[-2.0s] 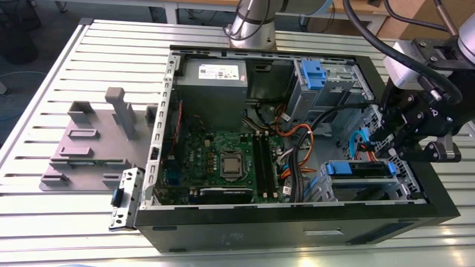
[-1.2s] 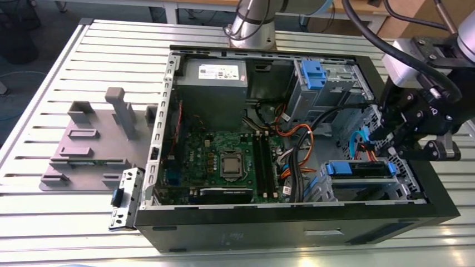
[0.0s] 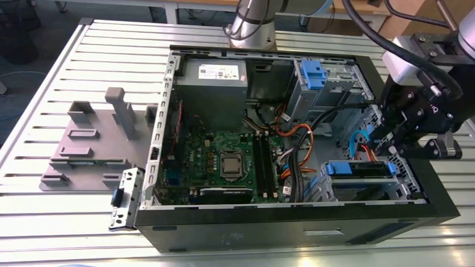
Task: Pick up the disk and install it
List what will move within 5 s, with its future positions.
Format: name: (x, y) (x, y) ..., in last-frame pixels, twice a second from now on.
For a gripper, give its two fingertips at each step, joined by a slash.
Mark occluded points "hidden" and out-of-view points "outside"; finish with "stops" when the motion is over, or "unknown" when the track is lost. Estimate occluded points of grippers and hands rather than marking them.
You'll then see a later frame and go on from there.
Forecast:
gripper: (375, 138)/(381, 153) (372, 141)/(378, 156) (371, 142)/(377, 157) (372, 142)/(377, 156) (373, 148)/(375, 151) (373, 148)/(375, 151) (373, 152)/(374, 156) (372, 157)/(373, 161) (369, 158)/(371, 161) stops

